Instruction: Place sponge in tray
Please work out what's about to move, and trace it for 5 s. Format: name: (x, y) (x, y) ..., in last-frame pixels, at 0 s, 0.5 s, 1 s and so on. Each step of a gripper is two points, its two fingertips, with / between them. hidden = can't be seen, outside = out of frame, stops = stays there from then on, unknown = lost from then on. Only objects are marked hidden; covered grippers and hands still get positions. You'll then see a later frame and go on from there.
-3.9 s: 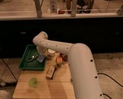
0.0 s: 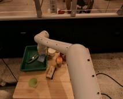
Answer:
robot's right gripper: (46, 56)/(38, 55) (47, 56)/(35, 55) stops

